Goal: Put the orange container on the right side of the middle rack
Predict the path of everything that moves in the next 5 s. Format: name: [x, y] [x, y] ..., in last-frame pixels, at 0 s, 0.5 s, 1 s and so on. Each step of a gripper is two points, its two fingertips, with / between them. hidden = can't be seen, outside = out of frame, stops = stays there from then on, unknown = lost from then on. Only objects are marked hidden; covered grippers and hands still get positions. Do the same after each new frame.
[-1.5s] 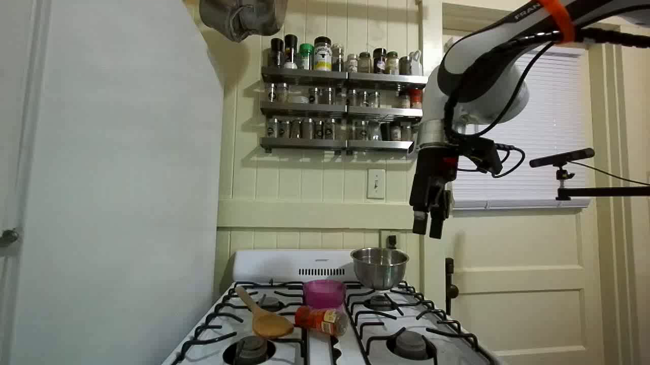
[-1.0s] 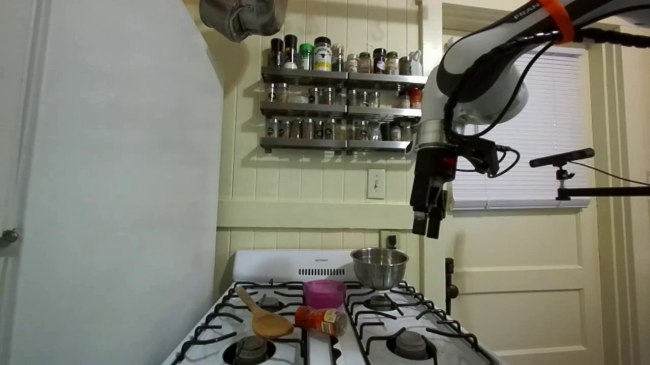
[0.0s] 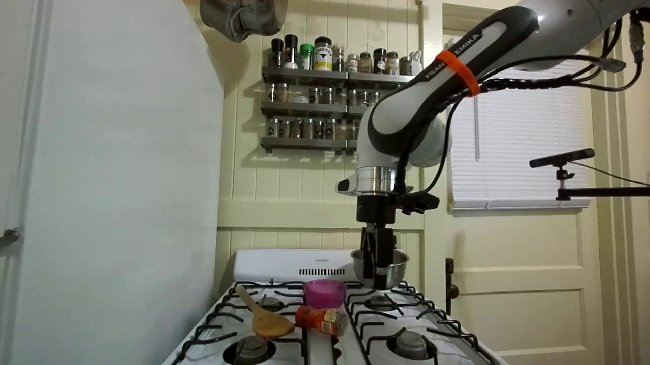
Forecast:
orange spice container with red lid: [321, 321] [321, 321] [321, 321] [321, 321] [321, 321] [321, 321] [320, 318] [315, 276] [325, 216] [349, 164] [364, 142]
gripper: [368, 278]/[380, 288] [365, 279]/[376, 289] [361, 285]/[363, 297] [347, 291]/[341, 307] [330, 298]/[316, 315] [325, 313]/[311, 329] [322, 317]/[313, 328] [314, 280]/[305, 291] [322, 207]/[315, 218] [348, 158]/[341, 170] [364, 134]/[356, 145]

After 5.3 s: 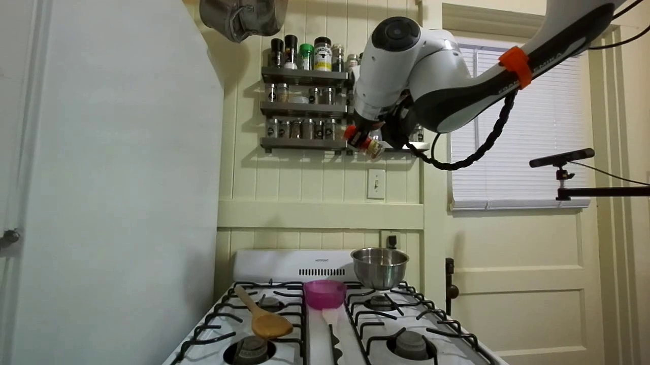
orange spice container with red lid: [365, 142] [378, 119] [392, 96] [396, 90] [400, 85] [405, 82] [405, 87] [402, 90] [398, 91] stops
gripper: [363, 136]/[356, 148] [385, 124]/[376, 135] [392, 89]/[384, 100] [398, 82]/[389, 93] [398, 80]/[389, 91] [407, 74]/[399, 85] [405, 80]/[397, 90] [401, 83]/[394, 93] [397, 83]/[392, 94] [391, 88]/[386, 99] [395, 89]/[389, 100]

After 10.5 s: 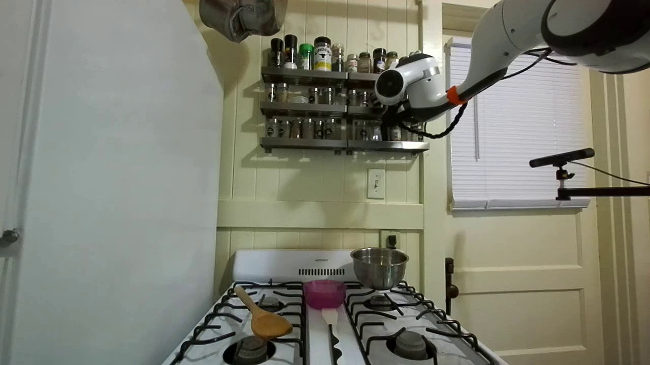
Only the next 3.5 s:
gripper: [396, 95]/[385, 100] [393, 96]/[382, 100] [393, 97]/[382, 100] [398, 98]/[386, 100] [397, 99]/[386, 100] [399, 98]/[380, 99] [397, 92]/[374, 96] [395, 88]/[372, 94]

